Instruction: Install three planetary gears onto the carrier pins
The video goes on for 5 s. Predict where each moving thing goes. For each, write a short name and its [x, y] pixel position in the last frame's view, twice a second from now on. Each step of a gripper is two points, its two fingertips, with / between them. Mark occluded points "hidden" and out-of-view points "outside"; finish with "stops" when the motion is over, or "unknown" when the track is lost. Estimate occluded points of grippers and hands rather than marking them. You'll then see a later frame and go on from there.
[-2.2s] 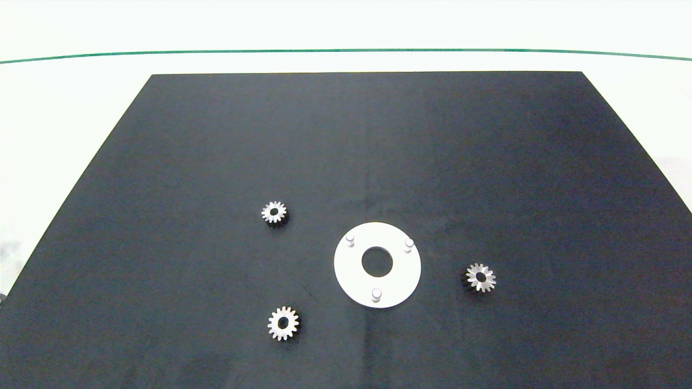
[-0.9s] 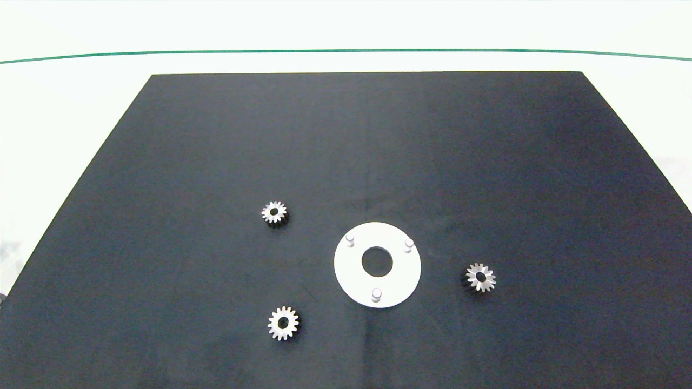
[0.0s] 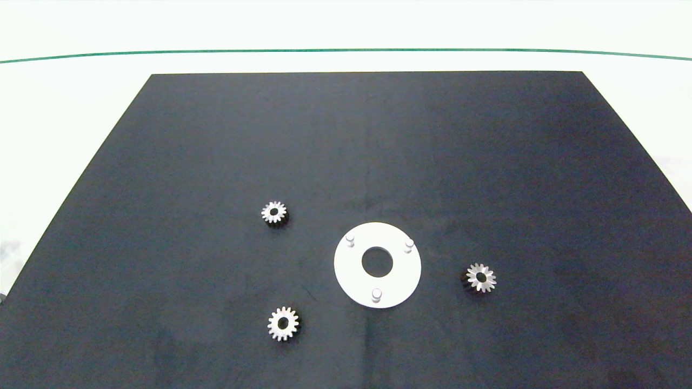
right gripper: outside [651, 335]/[691, 290] [607, 328]/[651, 284] [560, 320]/[607, 279] [512, 312]/[563, 273] [489, 309]/[538, 271] [470, 303]/[517, 268] [461, 299]/[507, 265] [453, 294]/[497, 262] [447, 290]/[489, 260] [449, 295]/[490, 264]

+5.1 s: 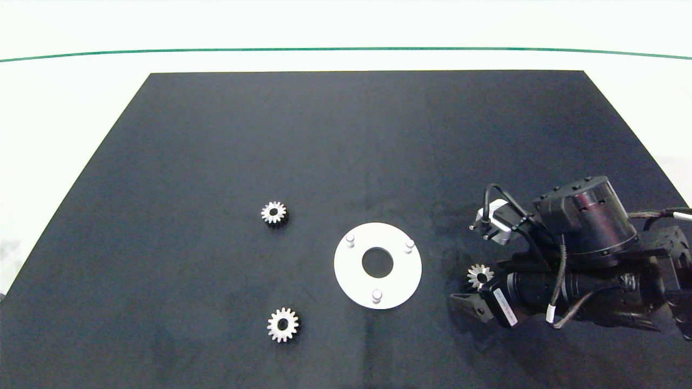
small steel gear: [480, 280] [480, 280] [480, 280] [480, 280] [480, 280] [479, 278] [477, 276] [479, 275] [482, 274] [485, 273] [466, 259]
right gripper: [450, 296]/[490, 265] [451, 295]/[488, 266] [452, 294]/[487, 267] [454, 292]/[485, 268] [457, 290]/[483, 270] [458, 287]/[481, 269] [459, 283]/[479, 268] [462, 280]/[481, 266] [465, 280]/[485, 265] [469, 279]/[488, 264] [450, 265]/[470, 251]

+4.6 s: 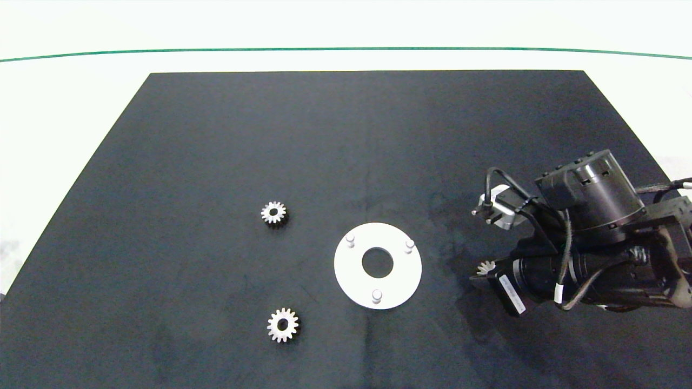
small steel gear: [486, 272] [462, 256] [438, 239] [425, 233] hidden hidden hidden hidden hidden hidden hidden
right gripper: [469, 279]/[489, 264] [445, 262]/[465, 247] [421, 245]/[441, 231] [407, 240]/[427, 226] [399, 243]/[418, 229] [397, 246]/[416, 232] [394, 244]/[414, 230] [393, 243]/[412, 229] [394, 247]/[413, 232] [397, 250]/[417, 236] [400, 252]/[419, 238]

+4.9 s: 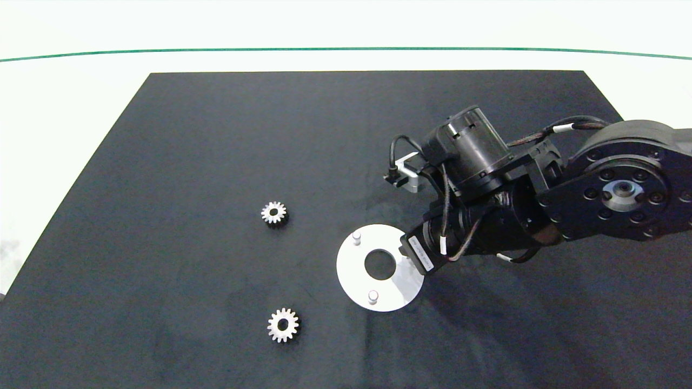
right gripper: [400, 252]/[419, 238] [399, 254]/[419, 240] [395, 259]/[421, 238] [385, 265]/[430, 232] [431, 259]/[488, 221] [567, 268]/[626, 222] [642, 283]/[674, 234] [688, 296]/[691, 246] outside outside outside
left gripper: outside outside outside outside outside outside outside [74, 350]/[108, 388] [104, 336]/[140, 388] [159, 318]/[198, 388] [183, 313]/[222, 386]

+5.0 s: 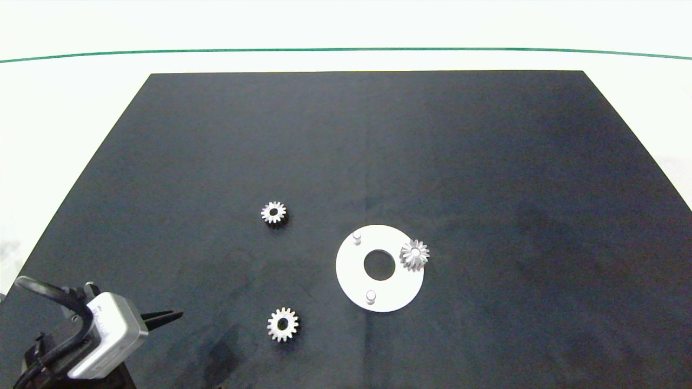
left gripper: [183, 313]/[222, 386] [198, 313]/[236, 387] [217, 313]/[254, 385] [232, 313]/[270, 383] [240, 313]/[278, 383] [248, 314]/[286, 382] [256, 313]/[293, 379] [262, 310]/[300, 374] [269, 307]/[307, 369] [272, 305]/[310, 366] [274, 306]/[310, 363]

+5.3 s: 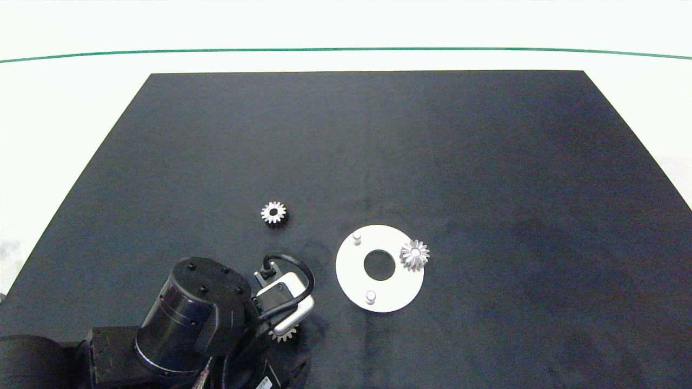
small steel gear: [284, 325] [284, 325] [286, 329] [287, 333] [288, 335] [291, 328] [317, 304] [351, 304] [372, 301] hidden hidden
left gripper: [276, 308]/[308, 360] [282, 312]/[309, 352] [283, 314]/[307, 349] [283, 317]/[304, 348] [284, 318]/[303, 348] [288, 312]/[307, 341] [314, 289]/[333, 317] [349, 289]/[367, 316] [370, 286]/[388, 313] [382, 289]/[400, 316] [380, 291]/[398, 318]

